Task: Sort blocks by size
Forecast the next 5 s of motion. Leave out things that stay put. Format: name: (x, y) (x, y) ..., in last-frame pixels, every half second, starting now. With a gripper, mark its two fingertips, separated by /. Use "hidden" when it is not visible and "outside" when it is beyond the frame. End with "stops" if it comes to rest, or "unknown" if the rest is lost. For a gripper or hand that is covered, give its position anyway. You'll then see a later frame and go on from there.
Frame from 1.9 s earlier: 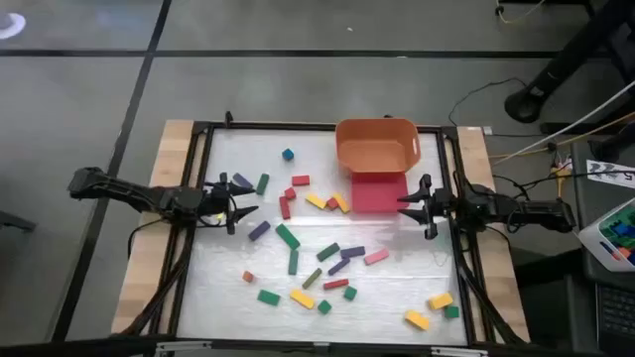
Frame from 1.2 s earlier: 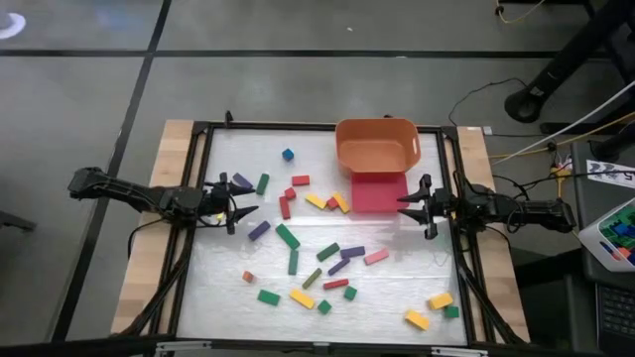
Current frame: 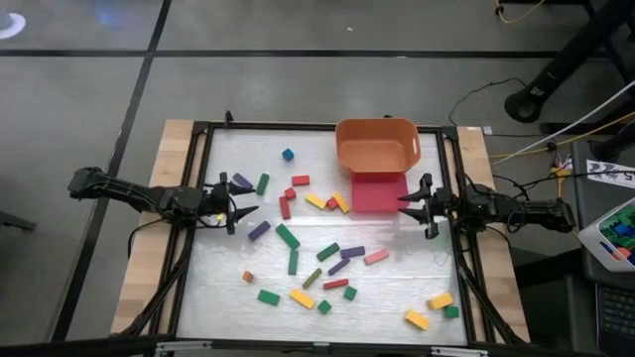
long pink block: (376, 257) (376, 257) (376, 257) (376, 257) (376, 257) (376, 257) (376, 257) (376, 257) (375, 256) (370, 257) (372, 239)
robot's right gripper: (398, 210)/(397, 200) (410, 214)/(407, 204) (396, 233)/(391, 223) (391, 244)/(386, 236) (385, 242)/(380, 234) (383, 240)/(379, 231) (388, 259)/(380, 244) (388, 261)/(381, 245) (382, 260)/(377, 245) (377, 256)/(376, 250) (375, 251)/(372, 245)

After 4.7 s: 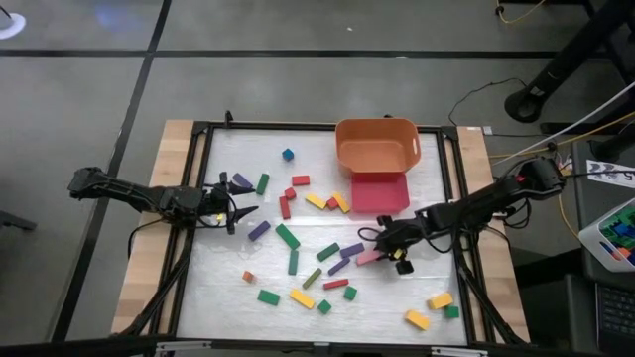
long pink block: (368, 257) (374, 226) (380, 196) (384, 170) (380, 166) stops
long dark green block: (262, 183) (262, 183) (262, 183) (262, 183) (262, 183) hidden hidden hidden (327, 149) (339, 152) (356, 157)
robot's left gripper: (256, 192)/(259, 207) (256, 189)/(259, 203) (253, 180)/(257, 195) (252, 167)/(259, 180) (258, 166)/(268, 175) (259, 172)/(270, 179) (258, 177)/(269, 184) (268, 177)/(272, 179) (315, 156)/(317, 159) (351, 142)/(354, 147) (356, 135)/(362, 145)
robot's right gripper: (376, 259)/(374, 252) (374, 232)/(371, 225) (379, 169)/(380, 163) (381, 152)/(382, 144) (384, 150)/(387, 137) (385, 146)/(389, 133) (386, 149)/(389, 136) (394, 155)/(396, 142) (390, 168)/(392, 156) stops

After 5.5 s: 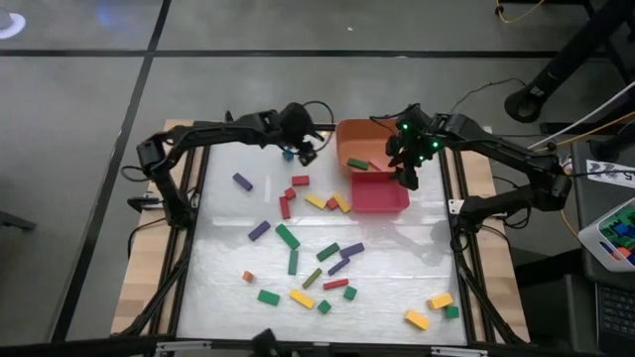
blue cube: (288, 155) hidden hidden hidden hidden (345, 187) (363, 193) (363, 188) (361, 192) stops
robot's left gripper: (302, 137)/(309, 147) (283, 145)/(290, 154) (284, 149)/(291, 158) (288, 153)/(292, 158) (303, 160)/(306, 164) (353, 192)/(354, 199) (370, 183)/(372, 191) (367, 180)/(370, 191) (360, 185)/(362, 198) (348, 201)/(348, 215) (344, 214)/(343, 228)
robot's right gripper: (389, 179)/(389, 168) (384, 176)/(385, 164) (384, 176)/(385, 164) (393, 184)/(394, 173) (401, 213)/(402, 200) (409, 252)/(410, 237) (400, 269)/(403, 254) (369, 299)/(371, 283) (354, 309)/(357, 294) (350, 300)/(353, 285) (347, 297)/(351, 283)

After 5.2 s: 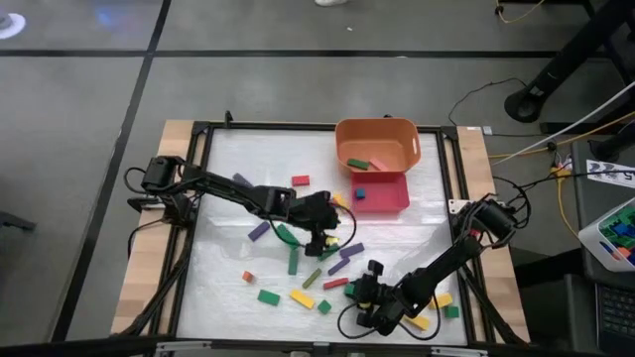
green cube: (350, 290) (361, 253) hidden hidden hidden hidden hidden hidden (371, 204) stops
robot's left gripper: (339, 225)/(337, 239) (325, 240)/(322, 254) (315, 223)/(315, 237) (298, 196)/(302, 208) (287, 185)/(292, 196) (287, 187)/(292, 198) (289, 189)/(293, 197) (298, 192)/(298, 192) (298, 190)/(300, 195) (293, 196)/(300, 207) (298, 198)/(304, 209)
robot's right gripper: (347, 293)/(349, 284) (355, 268)/(358, 259) (368, 203)/(372, 195) (371, 194)/(376, 186) (370, 203)/(376, 192) (376, 206)/(382, 193) (375, 202)/(383, 189) (381, 221)/(386, 206) (383, 241)/(385, 225) stops

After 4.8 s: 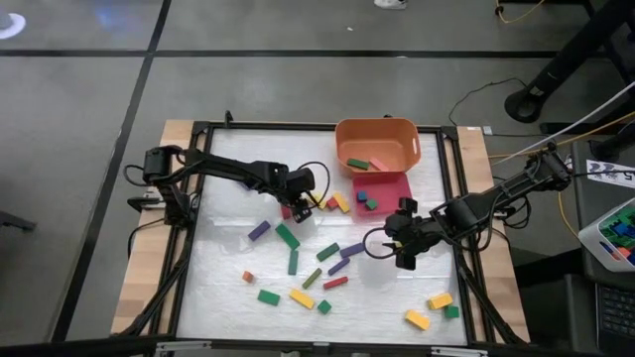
robot's left gripper: (299, 196)/(305, 207) (299, 200)/(303, 208) (324, 204)/(326, 209) (367, 186)/(369, 194) (364, 182)/(367, 194) (338, 178)/(341, 189) (317, 193)/(319, 201) (314, 202)/(315, 209) (291, 208)/(292, 211) (276, 212)/(276, 212) (269, 201)/(269, 201)
robot's right gripper: (384, 245)/(385, 228) (383, 245)/(385, 228) (378, 250)/(379, 234) (376, 251)/(378, 235) (374, 252)/(375, 235) (358, 262)/(355, 246) (353, 255)/(350, 240) (354, 258)/(352, 244) (352, 251)/(350, 246) (353, 212)/(351, 205) (368, 166)/(368, 159)

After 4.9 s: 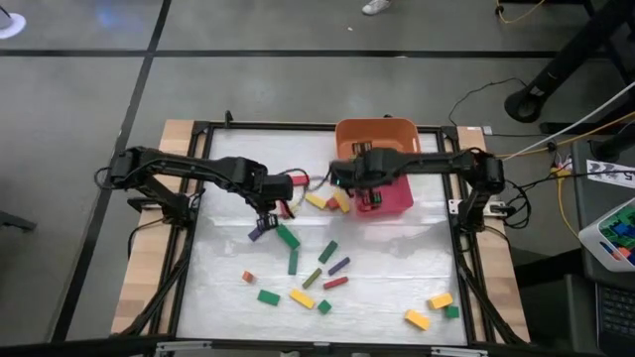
long purple block: hidden hidden hidden hidden hidden hidden hidden hidden hidden (341, 148) (360, 150)
robot's left gripper: (271, 204)/(271, 204) (261, 200)/(261, 200) (251, 174)/(251, 184) (252, 167)/(250, 177) (245, 178)/(240, 187) (246, 181)/(242, 190) (250, 182)/(249, 187) (300, 171)/(300, 175) (347, 148)/(348, 154) (345, 134)/(349, 144) (346, 133)/(350, 145)
robot's right gripper: (365, 173)/(364, 167) (379, 149)/(380, 140) (385, 151)/(387, 139) (394, 154)/(396, 142) (406, 168)/(410, 156) (423, 175)/(429, 164) (409, 187)/(410, 176) (400, 195)/(400, 184) (393, 194)/(393, 183) (382, 207)/(380, 195) (366, 234)/(363, 221)

